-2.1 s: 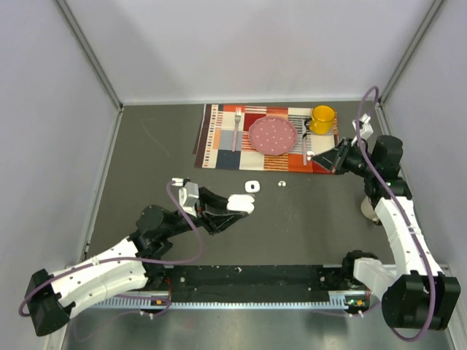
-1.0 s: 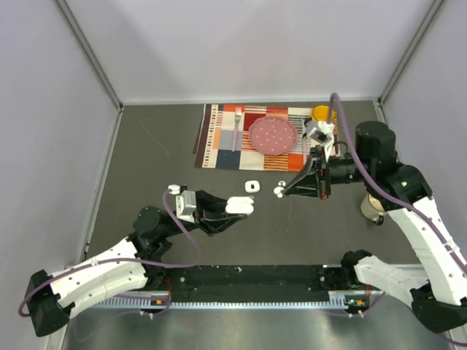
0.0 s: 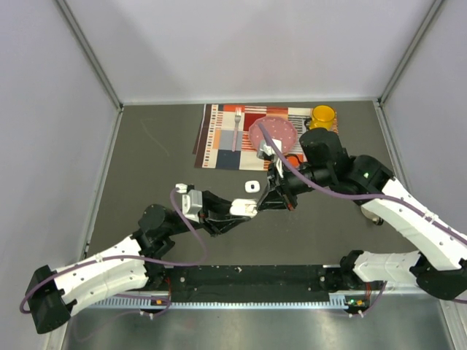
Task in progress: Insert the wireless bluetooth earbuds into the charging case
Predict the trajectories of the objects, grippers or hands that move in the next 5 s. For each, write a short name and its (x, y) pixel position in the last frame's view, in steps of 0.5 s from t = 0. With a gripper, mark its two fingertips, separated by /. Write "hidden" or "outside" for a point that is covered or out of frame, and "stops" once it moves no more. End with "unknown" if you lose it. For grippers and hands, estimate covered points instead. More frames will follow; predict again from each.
white charging case: (244, 208) (244, 209) (244, 211) (245, 211) (245, 210) (244, 208) (240, 207) (238, 207) (237, 206) stops
white earbud: (253, 209) (252, 211) (252, 213) (252, 214) (252, 213) (251, 211) (248, 211) (246, 211) (246, 211) (245, 210) (242, 209)
robot's left gripper: (249, 209)/(250, 217) (249, 210)/(250, 218) (250, 213)/(251, 220) (250, 212)/(251, 220) (251, 212)/(251, 220) (249, 208)/(250, 216) (246, 208)/(247, 216) (242, 207)/(244, 215) (243, 207)/(245, 215) (243, 206)/(244, 214) (239, 206)/(240, 214)
robot's right gripper: (257, 208)/(257, 208) (256, 209)/(256, 209) (256, 212)/(256, 212) (256, 212)/(256, 212) (255, 215)/(256, 213) (260, 214)/(261, 208) (268, 209)/(275, 188) (277, 185)/(298, 167) (290, 171)/(312, 166) (287, 172)/(303, 173) (283, 174)/(295, 176)

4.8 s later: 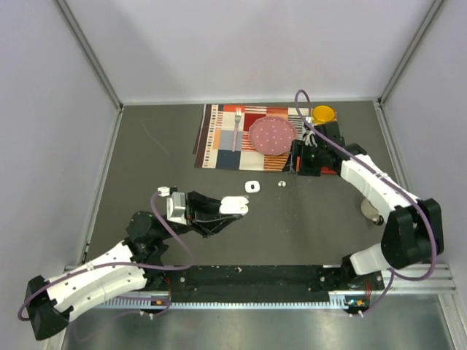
robot's right gripper: (284, 171)/(297, 173) (283, 179)/(290, 181) (283, 178)/(288, 179) (283, 180)/(286, 181) (282, 180)/(285, 181) (283, 182)/(285, 183) (282, 183)/(285, 184) (281, 184)/(284, 184) (281, 186)/(282, 186) (279, 186)/(280, 186) (283, 177)/(284, 177)

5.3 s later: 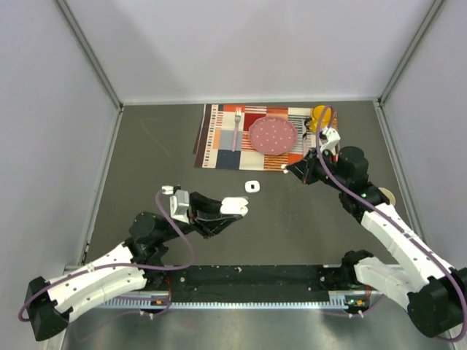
white charging case: (234, 206) (237, 209) (240, 213) (243, 217) (244, 218) (244, 217) (243, 216) (242, 215) (242, 214) (240, 213) (238, 209)
white earbud: (243, 211) (245, 214) (248, 218) (251, 222) (252, 223) (252, 222) (251, 221) (250, 220) (249, 219) hidden hidden
white earbud: (285, 168) (278, 180) (259, 204) (245, 212) (242, 214) (238, 214) (236, 214) (235, 214) (234, 214) stops
robot's left gripper: (240, 207)/(242, 215) (242, 210)/(243, 217) (246, 214)/(247, 221) (248, 219)/(249, 226) (249, 219)/(250, 226) (249, 219)/(250, 226) (249, 218)/(249, 226) (247, 215)/(248, 223) (247, 215)/(248, 223) (245, 213)/(246, 221) (244, 211)/(246, 218)
robot's right gripper: (287, 166)/(288, 166) (285, 168)/(285, 168) (258, 205)/(258, 205) (248, 209)/(248, 209) (245, 213)/(245, 213) (241, 213)/(241, 213) (239, 213)/(239, 213) (238, 212)/(238, 212) (236, 212)/(236, 212) (236, 212)/(236, 211) (237, 215)/(238, 207)

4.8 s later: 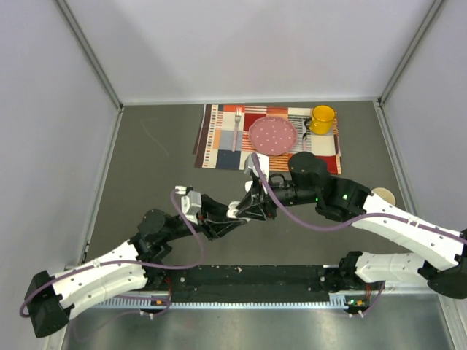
robot's right gripper: (236, 214)/(236, 209) (244, 215)/(246, 202) (262, 179)/(284, 159) (253, 165)/(276, 158) (239, 182)/(259, 173) (236, 191)/(253, 180) (235, 203)/(250, 189) (237, 199)/(256, 185) (234, 195)/(254, 182) (238, 188)/(264, 178) (253, 179)/(281, 173)

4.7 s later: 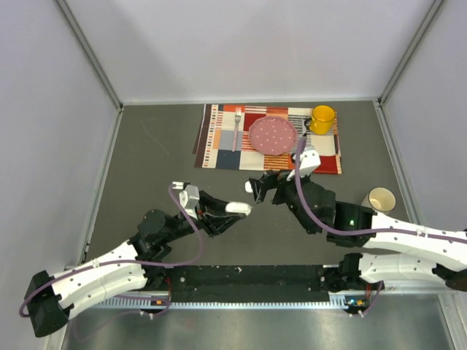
white charging case: (239, 209) (241, 210) (240, 208) (237, 204) (256, 199) (254, 203) (253, 208) (252, 210) (250, 211) stops
robot's left gripper: (243, 207)/(245, 213) (245, 209)/(247, 215) (239, 198)/(242, 201) (241, 206)/(244, 205) (260, 201)/(263, 199) (258, 206)/(261, 203) (257, 211)/(260, 207) (255, 212)/(258, 209) (252, 213)/(258, 207) (236, 216)/(245, 210) (205, 193)/(215, 189)
robot's right gripper: (251, 177)/(279, 171) (235, 192)/(261, 181) (254, 181)/(281, 178) (273, 184)/(297, 188) (279, 188)/(303, 193) (285, 190)/(308, 195) (287, 190)/(310, 195) (292, 190)/(315, 195) (293, 191)/(317, 196) (294, 192)/(317, 198) (293, 195)/(318, 198)

